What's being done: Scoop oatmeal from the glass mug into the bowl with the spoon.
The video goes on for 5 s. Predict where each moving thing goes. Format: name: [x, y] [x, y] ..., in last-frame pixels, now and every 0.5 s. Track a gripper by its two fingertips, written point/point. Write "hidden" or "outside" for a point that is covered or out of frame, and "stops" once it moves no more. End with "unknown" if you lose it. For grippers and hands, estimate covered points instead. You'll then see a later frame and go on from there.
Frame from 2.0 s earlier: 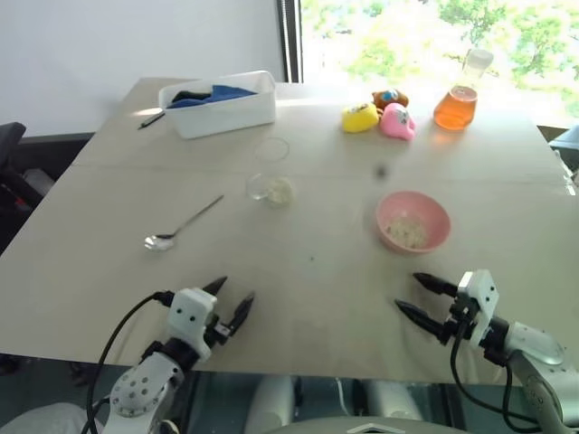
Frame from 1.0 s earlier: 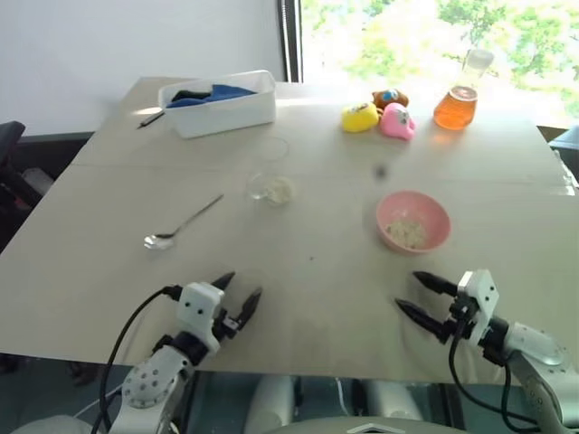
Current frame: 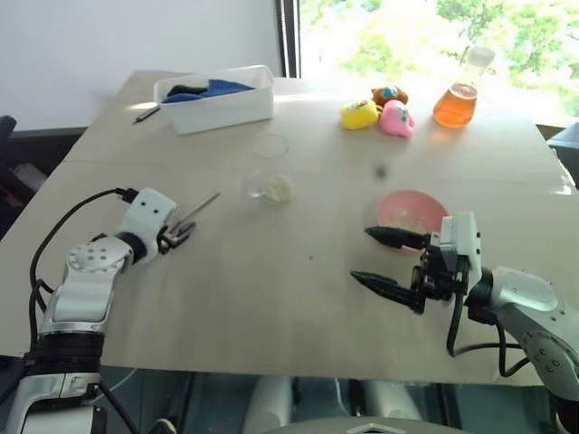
metal spoon: [178, 222] [191, 228] [184, 230] [255, 255] [281, 249] [289, 246] [300, 242] [319, 229] [319, 227] [319, 232] [320, 233]
glass mug: [270, 172] [271, 176] [261, 180] [271, 175] stops
left gripper: [172, 212]/[195, 222] [178, 216]/[200, 229] [183, 230]/[186, 232] [256, 253]/[260, 257] [280, 247]/[284, 251] [288, 245]/[291, 249] [278, 234]/[286, 240] [218, 190]/[247, 205] [227, 169]/[254, 180] [227, 156]/[251, 168] [237, 157]/[251, 165]
right gripper: [350, 272]/[364, 231] [348, 269]/[364, 229] [347, 269]/[364, 229] [324, 261]/[345, 235] [311, 241]/[325, 226] [306, 222]/[314, 214] [311, 206]/[314, 204] [336, 193]/[339, 190] [337, 192]/[340, 189] [335, 196]/[337, 194] [335, 197]/[338, 195]

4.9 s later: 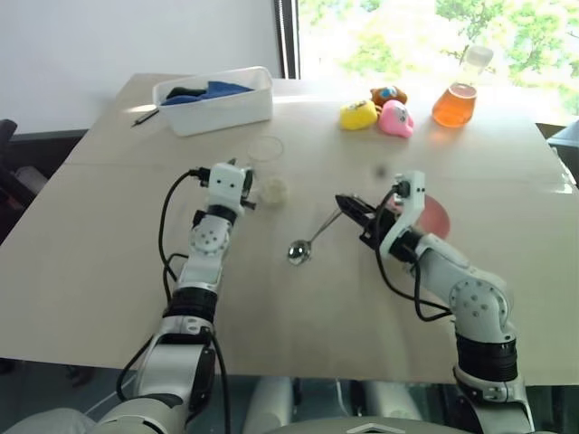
metal spoon: [319, 232] [320, 233] [340, 154] [335, 160] [329, 178] [341, 160] [347, 151] [346, 152] [346, 157] [393, 142] [414, 138]
glass mug: [266, 174] [274, 177] [285, 183] [304, 186] [317, 189] [317, 189] [319, 188] [319, 188] [327, 187] [356, 182] [364, 181]
left gripper: [235, 158]/[251, 168] [245, 152]/[251, 154] [259, 160]/[263, 163] [281, 162]/[285, 165] [297, 159]/[300, 163] [297, 161]/[300, 164] [299, 161]/[303, 164] [300, 160]/[305, 164] [308, 159]/[311, 163] [337, 153]/[341, 156] [345, 152]/[349, 156]
right gripper: [335, 197]/[337, 194] [336, 198]/[338, 195] [358, 109]/[362, 106] [343, 124]/[347, 120] [331, 147]/[335, 143] [349, 124]/[352, 120] [361, 109]/[365, 106] [361, 107]/[365, 103] [360, 112]/[364, 108] [420, 99]/[423, 95] [452, 97]/[457, 93]

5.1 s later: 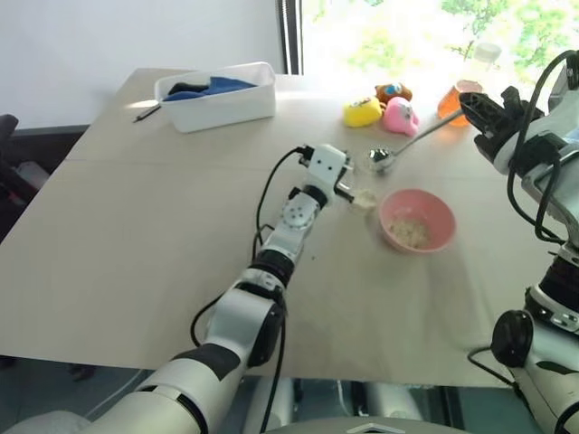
metal spoon: [418, 137] [417, 146] [425, 148] [474, 177] [450, 186] [436, 168] [381, 140] [348, 184] [305, 184] [265, 184] [283, 184]
glass mug: [365, 181] [365, 180] [367, 181] [353, 179] [353, 179] [352, 179] [349, 179] [338, 182] [304, 185] [287, 187] [289, 184]
left gripper: [346, 152]/[350, 156] [345, 151]/[348, 155] [347, 152]/[351, 156] [333, 152]/[337, 156] [333, 152]/[337, 156] [331, 152]/[335, 156] [328, 152]/[331, 156] [315, 156]/[320, 160] [276, 168]/[287, 174] [248, 180]/[276, 193] [245, 159]/[280, 175]
right gripper: [459, 97]/[463, 93] [460, 119]/[464, 115] [473, 126]/[478, 121] [524, 150]/[527, 146] [476, 150]/[479, 146] [461, 124]/[465, 120] [424, 85]/[429, 80] [415, 102]/[421, 96] [437, 94]/[443, 89] [425, 102]/[430, 97] [422, 108]/[427, 102]

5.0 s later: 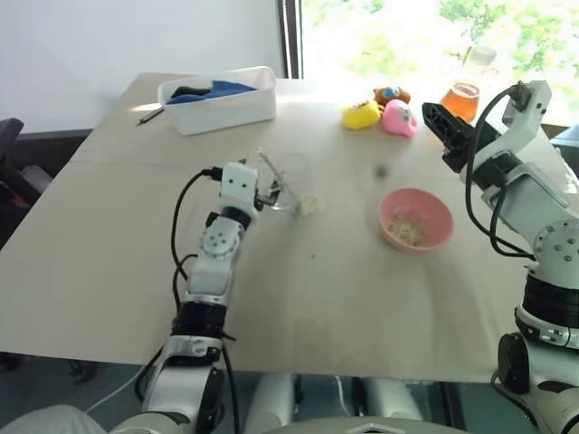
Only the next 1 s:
metal spoon: [283, 184] [313, 184] [313, 184]
glass mug: [289, 184] [304, 186] [304, 186]
left gripper: [245, 159]/[280, 175] [250, 161]/[284, 175] [253, 176]/[287, 192]
right gripper: [422, 108]/[427, 102] [424, 111]/[430, 107] [416, 137]/[420, 132]

